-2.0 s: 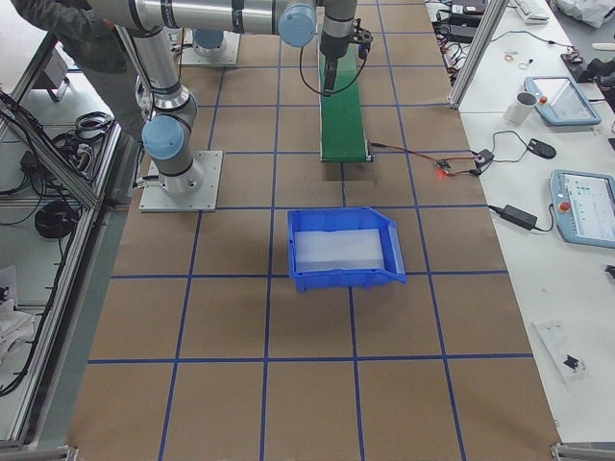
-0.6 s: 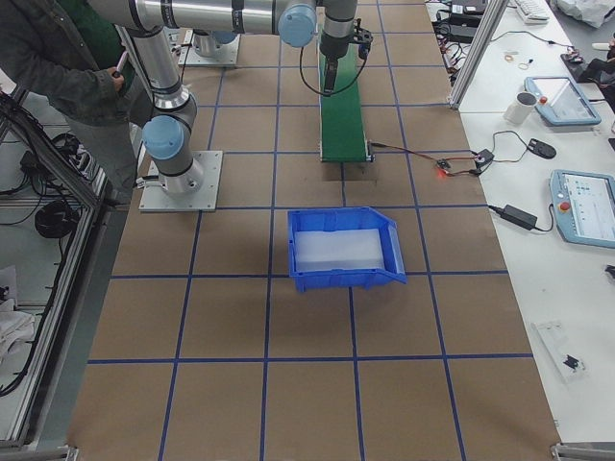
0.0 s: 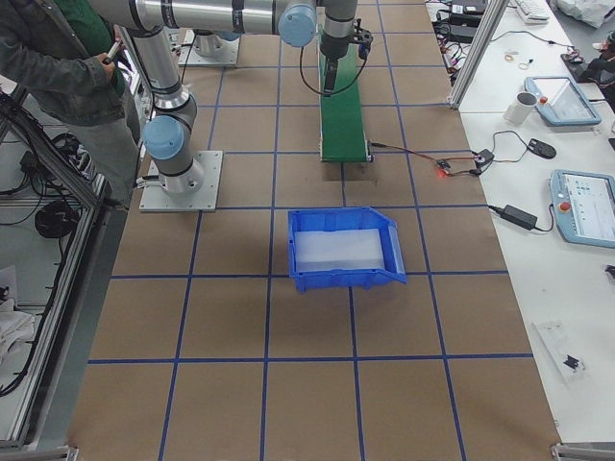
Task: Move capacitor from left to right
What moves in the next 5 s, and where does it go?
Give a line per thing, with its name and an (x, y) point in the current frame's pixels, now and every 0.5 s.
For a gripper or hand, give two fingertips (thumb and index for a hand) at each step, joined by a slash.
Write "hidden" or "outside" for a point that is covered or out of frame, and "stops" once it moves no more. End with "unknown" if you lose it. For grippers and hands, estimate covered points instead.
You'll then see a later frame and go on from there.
hand on the right: (106, 56)/(113, 64) (107, 58)/(115, 67) (108, 61)/(116, 70) (109, 63)/(117, 73) stops
robot's left gripper: outside outside outside outside/(297, 4) outside/(293, 5) outside/(292, 5) outside/(291, 3) outside outside outside/(314, 2) (312, 4)/(313, 10)

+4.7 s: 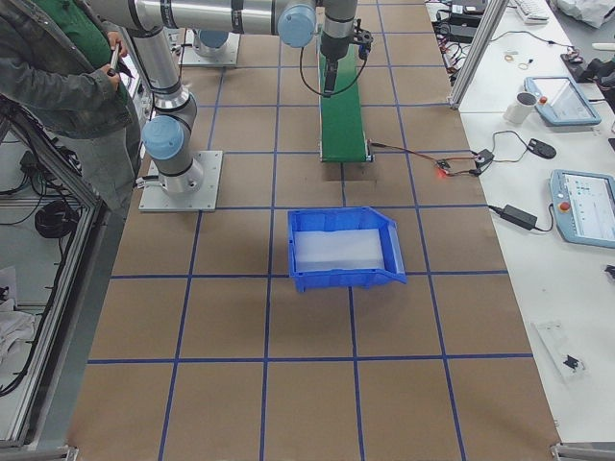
hand on the left: (114, 47)/(123, 55) (114, 48)/(122, 55) (114, 48)/(122, 55) (113, 49)/(121, 56) (113, 50)/(121, 57) (114, 50)/(122, 57) (114, 50)/(122, 58) (114, 51)/(122, 59) (112, 61)/(120, 68) (104, 88)/(113, 96) (96, 116)/(106, 123)
hand on the right: (110, 65)/(119, 76) (108, 66)/(118, 76) (107, 66)/(116, 76) (107, 66)/(115, 76) (107, 66)/(115, 76) (107, 66)/(115, 76) (107, 66)/(115, 76) (107, 67)/(115, 76) (104, 77)/(111, 87) (94, 106)/(102, 116) (85, 135)/(92, 146)
robot's left gripper: outside/(313, 5) (313, 8)/(314, 13) (320, 17)/(321, 22) (325, 23)/(326, 28) (329, 29)/(330, 34) (333, 32)/(332, 37) (333, 33)/(332, 38) (332, 33)/(332, 40) (338, 19)/(340, 32) outside/(352, 8) outside

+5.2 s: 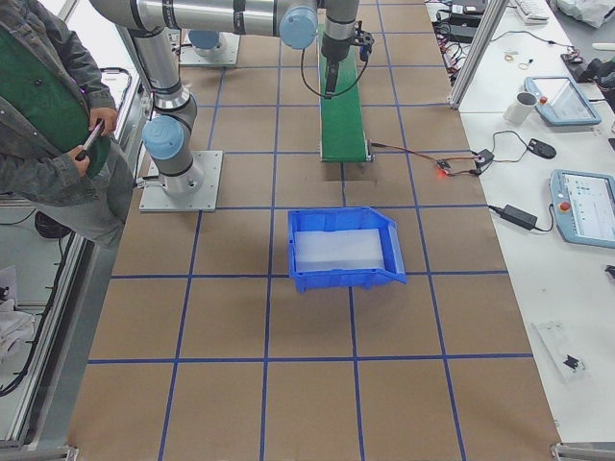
hand on the left: (93, 127)/(104, 134) (82, 148)/(93, 154) (71, 169)/(83, 174) (63, 190)/(75, 194) (65, 210)/(76, 213) (68, 231)/(77, 232) (68, 245)/(77, 246) (65, 246)/(74, 248) (51, 244)/(60, 246) (34, 241)/(45, 243) (35, 247)/(45, 249)
hand on the right: (82, 147)/(88, 158) (74, 169)/(83, 181) (66, 191)/(77, 204) (63, 213)/(76, 226) (71, 233)/(85, 243) (79, 252)/(95, 261) (83, 266)/(100, 273) (78, 267)/(95, 275) (63, 264)/(80, 273) (46, 260)/(63, 269) (46, 265)/(64, 274)
robot's right gripper: (329, 81)/(327, 100) (335, 87)/(336, 106) (336, 98)/(337, 117) (337, 102)/(336, 124) (340, 112)/(340, 134) (341, 115)/(342, 138) stops

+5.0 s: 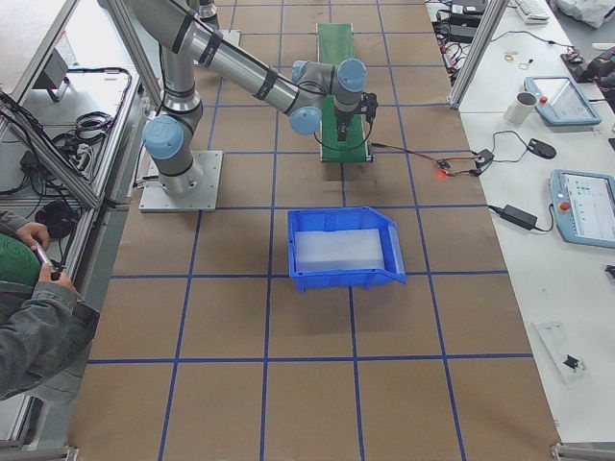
small dark capacitor: hidden hidden (344, 133) (345, 134) (346, 136) (346, 152) (345, 180) (346, 202) (346, 225) (347, 245) (346, 251)
robot's right gripper: (341, 116)/(340, 139) (341, 117)/(340, 139) (344, 124)/(343, 144) (346, 133)/(345, 141) (346, 132)/(346, 140) (348, 148)/(348, 157) (343, 178)/(344, 188) (338, 210)/(339, 220) (342, 234)/(344, 244) (346, 243)/(348, 254) (346, 249)/(348, 259)

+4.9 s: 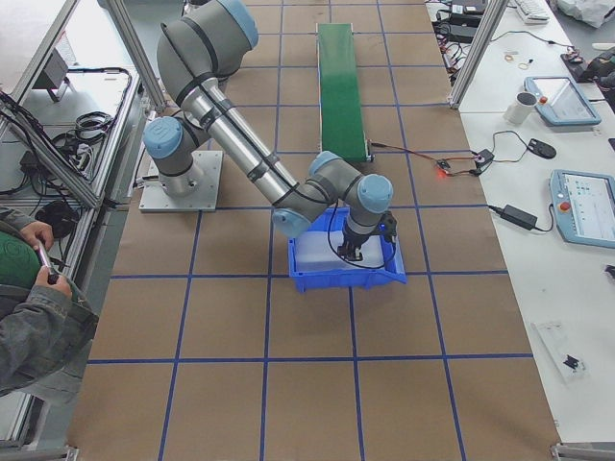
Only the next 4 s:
small dark capacitor: (346, 252) (346, 246) (346, 243) (345, 240) stops
robot's right gripper: (346, 249)/(348, 259) (350, 246)/(352, 256) (352, 232)/(356, 259) (348, 214)/(353, 242) (347, 176)/(349, 203) (349, 130)/(352, 155) (348, 106)/(351, 129) (347, 93)/(349, 114) (343, 89)/(344, 110)

